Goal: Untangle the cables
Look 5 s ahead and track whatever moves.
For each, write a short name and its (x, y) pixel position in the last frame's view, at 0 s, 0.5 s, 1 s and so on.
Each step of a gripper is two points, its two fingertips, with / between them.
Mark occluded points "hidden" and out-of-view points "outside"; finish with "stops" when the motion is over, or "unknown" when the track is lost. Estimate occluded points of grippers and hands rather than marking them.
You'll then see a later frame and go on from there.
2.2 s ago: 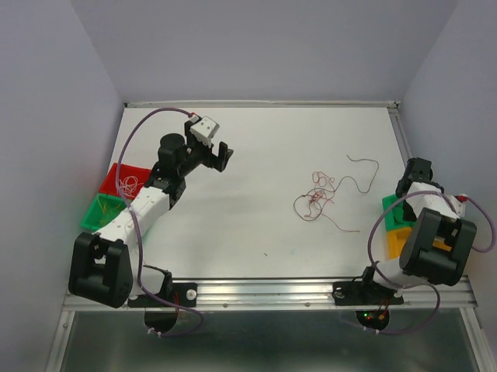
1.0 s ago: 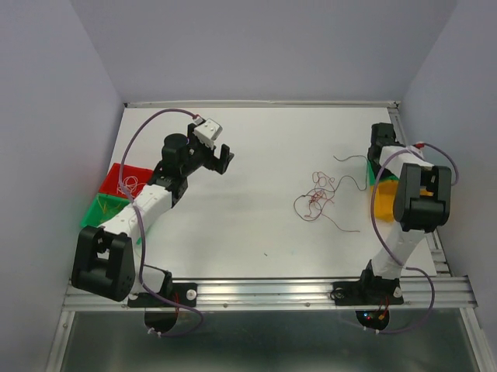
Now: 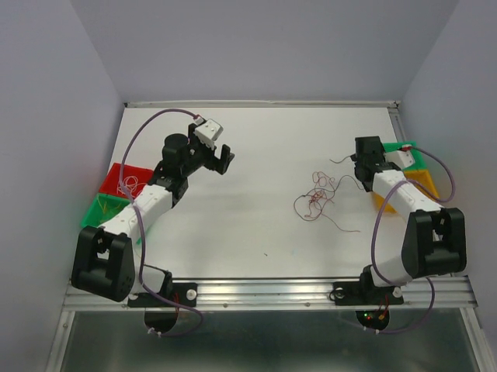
black cable: (334, 185) (329, 185) (323, 184) (335, 169) (357, 138) (374, 100) (361, 81) (358, 79) (363, 80) (384, 64) (399, 57)
long red cable: (325, 199) (325, 199) (325, 199) (333, 197) (342, 193) (347, 189) (338, 182) (319, 197) (308, 223) (311, 214) (309, 199)
short red cable: (318, 198) (318, 200) (318, 201) (325, 193) (341, 186) (358, 181) (346, 165) (333, 175) (329, 189) (319, 185) (290, 185)
robot's left gripper: (213, 140)/(234, 155) (212, 139)/(233, 153) (212, 138)/(233, 153) (212, 138)/(233, 153) (212, 138)/(233, 153) (216, 140)/(236, 155) (283, 127)/(296, 146) (312, 120)/(321, 146) (351, 125)/(356, 153) (329, 173)/(331, 180) (288, 175)/(290, 179)
robot's right gripper: (363, 161)/(372, 180) (353, 172)/(359, 191) (353, 181)/(353, 181) (367, 138)/(367, 138) (392, 98)/(392, 98) (411, 45)/(411, 45) (376, 31)/(376, 31) (399, 13)/(399, 13) (392, 16)/(392, 16) outside outside

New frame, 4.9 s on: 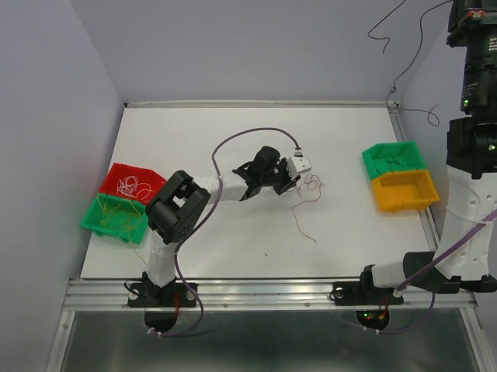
black cable: (410, 48) (379, 75) (385, 96) (396, 129) (396, 153) (392, 160) (388, 162) (388, 162) (390, 160) stops
short red cable: (294, 186) (284, 184) stops
robot's left gripper: (295, 180)/(297, 185) (285, 167)/(288, 173) (282, 171)/(286, 178) (283, 168)/(287, 176) (283, 168)/(287, 176) (282, 167)/(287, 175) (282, 167)/(287, 175) (282, 167)/(287, 175) (282, 167)/(287, 176) (282, 167)/(287, 176) (277, 164)/(285, 177)
robot's right gripper: outside (412, 38)/(412, 38) (431, 49)/(431, 49) (446, 101)/(446, 101) (428, 136)/(428, 136) (421, 161)/(421, 161) (408, 161)/(408, 161) (402, 156)/(402, 156) (399, 161)/(400, 167) (416, 134)/(418, 151) (351, 124)/(368, 142)

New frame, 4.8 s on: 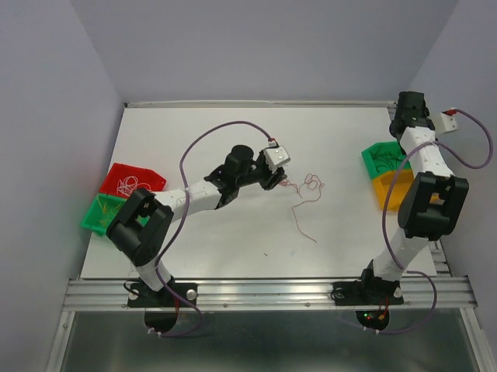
long red cable: (309, 199) (309, 199) (309, 199) (309, 199) (310, 200) (313, 202) (318, 204) (332, 194) (375, 185) (396, 184) (392, 190)
short red cable: (286, 184) (282, 180) (280, 178) hidden hidden hidden hidden (339, 167) (344, 163) stops
robot's left gripper: (282, 166)/(287, 176) (258, 148)/(269, 158) (250, 144)/(262, 151) (250, 144)/(262, 151) (251, 144)/(263, 151) (252, 144)/(263, 152) stops
robot's right gripper: (407, 130)/(413, 148) (314, 162)/(337, 173) (280, 188)/(305, 187) (281, 180)/(305, 181) (296, 181)/(318, 186) (309, 183)/(329, 189) (321, 191)/(321, 191) (350, 164)/(350, 164) (396, 148)/(396, 148) (440, 154)/(440, 154) (415, 181)/(415, 181)

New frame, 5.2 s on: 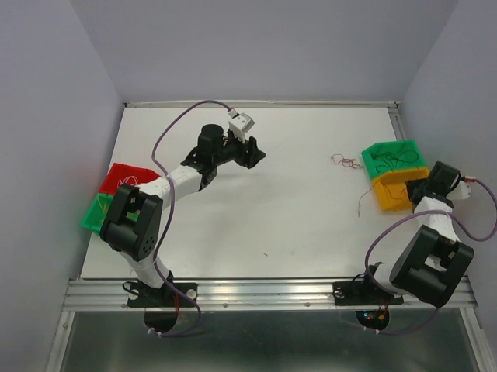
short red cable: (346, 161) (346, 161) (346, 161) (346, 161) (346, 164) (356, 164) (396, 188) (394, 191) hidden hidden hidden
robot's right gripper: (412, 187)/(412, 187) (400, 160)/(411, 180) (333, 149)/(356, 158) (331, 153)/(354, 155) (338, 160)/(342, 161) (347, 151)/(347, 151) (404, 151)/(404, 151) (395, 164)/(409, 183) (366, 174)/(383, 190) (360, 184)/(372, 197) (368, 190)/(368, 190)

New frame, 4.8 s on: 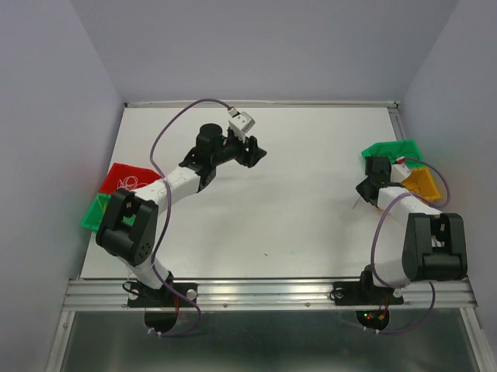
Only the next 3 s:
long red cable: (386, 191) (391, 191) (399, 191) stops
robot's left gripper: (256, 143)/(267, 152) (256, 143)/(267, 152) (256, 143)/(267, 152) (256, 143)/(267, 152) (255, 143)/(267, 152) (246, 138)/(264, 152) (176, 131)/(202, 143)
robot's right gripper: (366, 193)/(366, 193) (378, 186)/(378, 186) (393, 178)/(393, 178) (399, 186)/(399, 186) (400, 178)/(402, 183) (396, 146)/(410, 168) (351, 177)/(366, 183)

